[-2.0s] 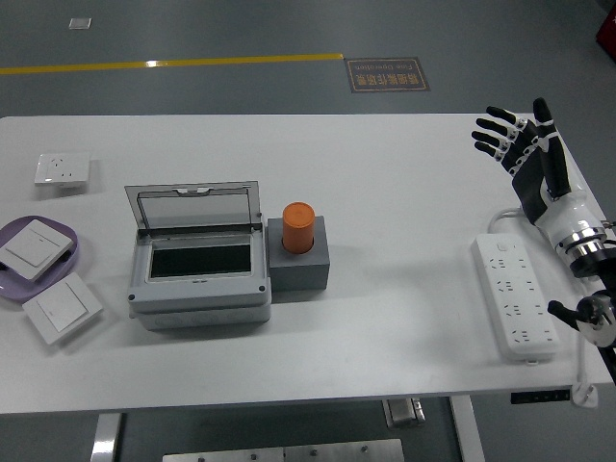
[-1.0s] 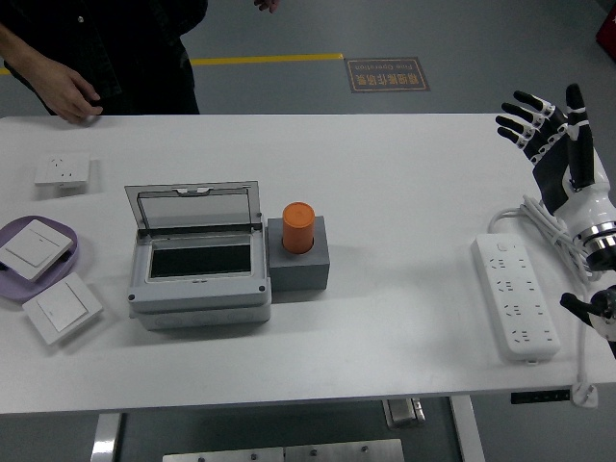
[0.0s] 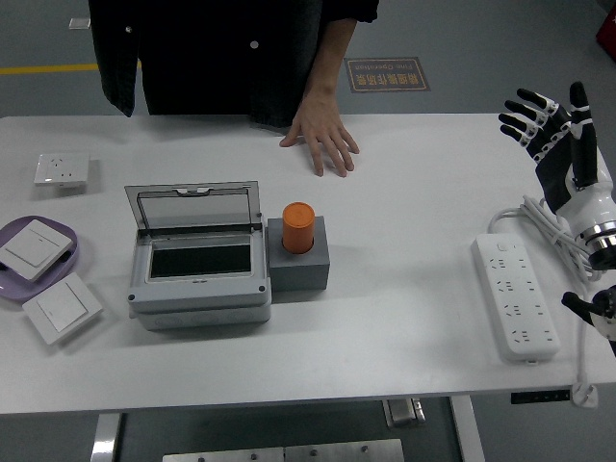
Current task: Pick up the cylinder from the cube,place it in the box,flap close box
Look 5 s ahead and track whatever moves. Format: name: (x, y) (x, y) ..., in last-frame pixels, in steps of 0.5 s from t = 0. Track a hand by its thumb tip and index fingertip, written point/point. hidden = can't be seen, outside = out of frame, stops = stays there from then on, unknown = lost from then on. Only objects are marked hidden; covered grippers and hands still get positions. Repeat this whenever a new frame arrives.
black and white robot hand: (577, 84)/(519, 91) (539, 92)/(489, 97) (427, 110)/(399, 109) (320, 170)/(324, 145) (283, 202)/(287, 174) (273, 216)/(277, 188) (267, 225)/(269, 197) (268, 236)/(276, 186) (269, 233)/(279, 184) (278, 223)/(269, 214) (280, 217)/(277, 205)
human hand on the left: outside outside (145, 115)/(141, 150) (145, 112)/(141, 150) (149, 112)/(143, 147) (154, 148)/(140, 176) (165, 178)/(135, 226) (169, 182)/(135, 234) stops
human hand on the right: (281, 144)/(320, 175) (282, 145)/(320, 175) (282, 145)/(320, 175) (282, 145)/(319, 173) (283, 145)/(319, 174) (264, 157)/(286, 176) (226, 178)/(265, 205) (220, 184)/(263, 218) stops

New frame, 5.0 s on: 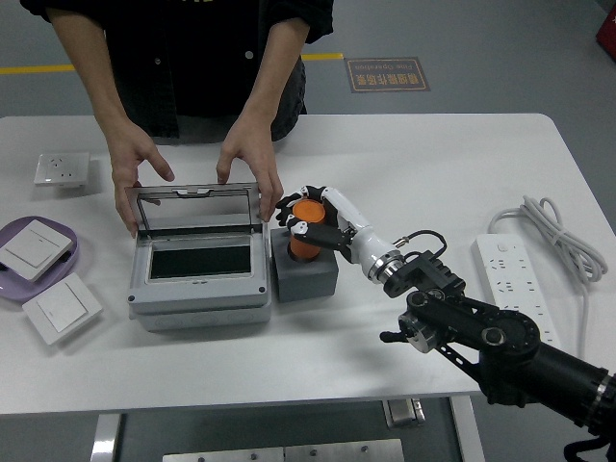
orange cylinder: (307, 230) (291, 208) (244, 222) (202, 257) (223, 251) (237, 248) (238, 249) (220, 255) (196, 260) stops
black and white robot hand: (280, 217)/(277, 205) (267, 188)/(259, 178) (209, 191)/(198, 184) (155, 240)/(144, 230) (182, 259)/(179, 216) (197, 265)/(187, 219) (201, 267)/(191, 219) (190, 275)/(189, 222) (179, 272)/(186, 209) (165, 228)/(164, 173) (207, 187)/(215, 156)

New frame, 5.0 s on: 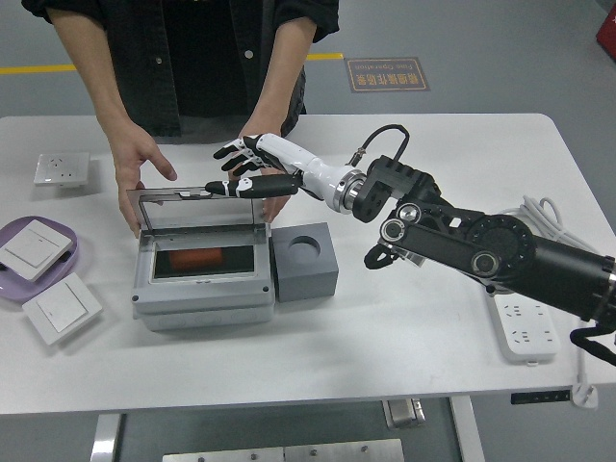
transparent hinged box lid: (197, 211) (196, 220) (203, 252) stops
black and white robot hand: (207, 187)/(215, 156) (192, 224)/(195, 191) (198, 261)/(197, 228) (240, 187)/(236, 155) (335, 141)/(337, 115) (428, 133)/(427, 117) (459, 126)/(450, 119) (455, 123)/(442, 116) (449, 125)/(439, 117) (434, 126)/(433, 117) (432, 136)/(449, 115)
human hand on the left: (174, 179)/(138, 234) (172, 181)/(135, 231) (164, 172)/(138, 225) outside outside outside outside outside outside outside outside
human hand on the right: (234, 179)/(269, 220) (236, 177)/(269, 212) (222, 167)/(245, 198) (141, 94)/(130, 109) outside outside outside outside outside outside outside

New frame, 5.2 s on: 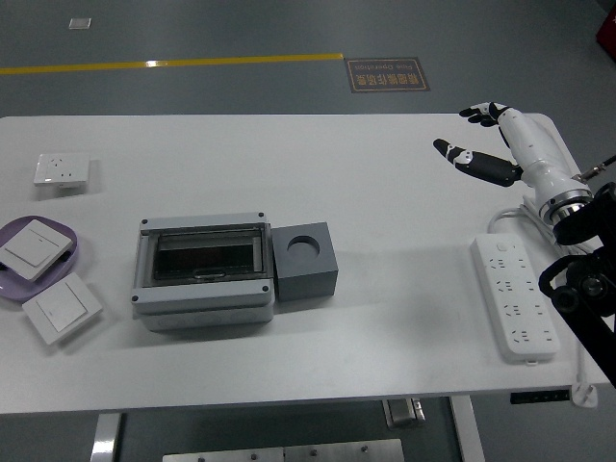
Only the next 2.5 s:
black and white robot hand: (435, 142)/(460, 114) (438, 142)/(467, 105) (438, 139)/(461, 108) (450, 135)/(460, 118) (465, 120)/(468, 110) (474, 110)/(472, 103)

